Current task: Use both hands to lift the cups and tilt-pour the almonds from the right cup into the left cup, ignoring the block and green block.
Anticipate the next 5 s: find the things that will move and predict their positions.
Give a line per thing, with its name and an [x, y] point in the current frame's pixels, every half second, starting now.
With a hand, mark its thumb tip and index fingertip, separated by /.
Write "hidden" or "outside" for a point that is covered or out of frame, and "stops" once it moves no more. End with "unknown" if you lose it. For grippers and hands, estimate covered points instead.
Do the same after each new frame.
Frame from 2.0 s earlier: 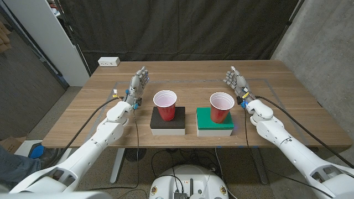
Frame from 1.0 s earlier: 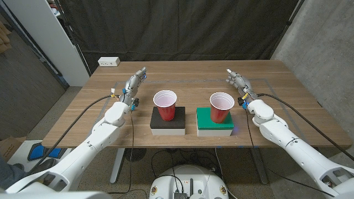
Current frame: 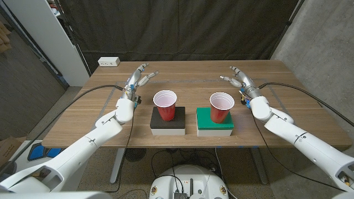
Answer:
left robot hand: [159, 72]/[148, 64] [159, 74]/[147, 65] [158, 77]/[146, 67] [158, 80]/[146, 69] [157, 83]/[145, 72] [155, 86]/[144, 75] [155, 90]/[143, 78] [154, 93]/[142, 81] [154, 98]/[143, 84] [154, 103]/[144, 89] [154, 109]/[144, 95]

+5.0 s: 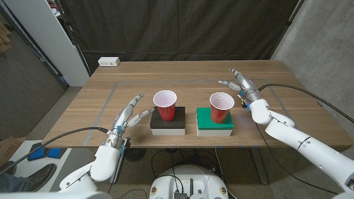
red plastic cup: [165, 104] [165, 104] [165, 104] [165, 104] [166, 104] [168, 103] [169, 102] [169, 100] [168, 99] [168, 97] [168, 95]
left robot hand: [154, 109]/[144, 95] [157, 113]/[148, 97] [161, 115]/[154, 97] [167, 115]/[157, 98] [172, 115]/[161, 99] [175, 114]/[163, 100] [174, 112]/[164, 98] [174, 110]/[164, 97] [173, 108]/[163, 96] [173, 106]/[164, 94] [174, 104]/[164, 93]
right robot hand: [218, 81]/[230, 69] [217, 82]/[228, 70] [217, 82]/[230, 70] [218, 82]/[230, 70] [219, 83]/[232, 71] [220, 83]/[231, 71] [218, 83]/[230, 71] [217, 83]/[228, 71] [219, 85]/[230, 74] [222, 88]/[232, 77] [225, 93]/[235, 81]

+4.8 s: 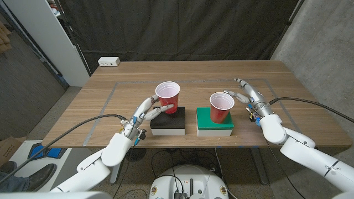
red plastic cup: [168, 96] [168, 94] [168, 92] [167, 91] [167, 90] [166, 90] [165, 89] stops
left robot hand: [174, 105]/[164, 93] [174, 103]/[164, 92] [174, 101]/[164, 90] [173, 100]/[163, 88] [172, 99]/[162, 88] [172, 99]/[162, 88] [171, 99]/[161, 87] stops
right robot hand: [224, 91]/[234, 79] [228, 96]/[237, 83] [231, 101]/[241, 87] [232, 105]/[243, 91] [232, 109]/[244, 93] [231, 113]/[243, 96] [227, 116]/[239, 97] [224, 119]/[236, 99] [220, 119]/[232, 99] [217, 118]/[230, 100] [215, 117]/[228, 102]

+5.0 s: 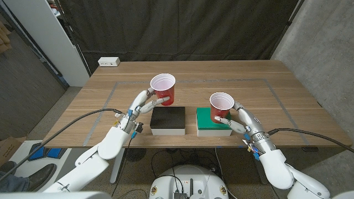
red plastic cup: [164, 88] [164, 88] [165, 88] [165, 88] [165, 91] [165, 93] [166, 95] [168, 95] [170, 95] [174, 95] [180, 95]
red plastic cup: [221, 107] [220, 107] [220, 107] [220, 107] [221, 105] [223, 102] [223, 100] [222, 97] [222, 94] [220, 92] [217, 91]
left robot hand: [169, 98]/[159, 87] [170, 97]/[160, 87] [170, 97]/[160, 86] [170, 97]/[160, 87] [171, 99]/[161, 89] [171, 101]/[161, 91] [171, 103]/[161, 93] [173, 103]/[163, 94] [175, 104]/[165, 94] [179, 104]/[169, 94] [184, 104]/[175, 93]
right robot hand: [215, 117]/[228, 102] [214, 117]/[228, 103] [213, 116]/[227, 104] [213, 116]/[226, 105] [214, 113]/[227, 103] [214, 111]/[228, 101] [215, 108]/[229, 98] [214, 105]/[228, 95] [213, 101]/[227, 92] [212, 99]/[225, 90] [209, 98]/[223, 88]

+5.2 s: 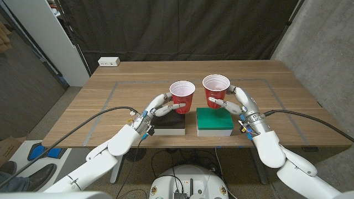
red plastic cup: [183, 96] [186, 97] [186, 96] [186, 96] [188, 96] [190, 95] [190, 95] [190, 94] stops
red plastic cup: [216, 90] [211, 88] [209, 86] [210, 84] [211, 81] [210, 77] [211, 75] [208, 73] [204, 73] [202, 71] [201, 67]
almonds: hidden hidden hidden hidden [213, 85] [213, 82] [213, 79] [211, 76] [208, 76] [199, 77] [191, 85]
left robot hand: [186, 104]/[177, 93] [189, 106]/[180, 94] [189, 104]/[181, 93] [190, 104]/[181, 92] [191, 104]/[183, 92] [192, 103]/[184, 91] [193, 103]/[185, 91] [192, 102]/[184, 90] [193, 101]/[185, 89] stops
right robot hand: [209, 98]/[222, 87] [205, 96]/[218, 84] [203, 95]/[216, 82] [204, 94]/[216, 79] [206, 91]/[216, 75] [207, 88]/[215, 70] [209, 86]/[214, 66] [210, 83]/[210, 63] [209, 82]/[207, 61] [209, 80]/[202, 59] [208, 76]/[200, 57]

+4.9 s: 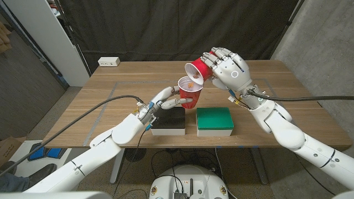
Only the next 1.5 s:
red plastic cup: [201, 68] [200, 65] [200, 62] [200, 61]

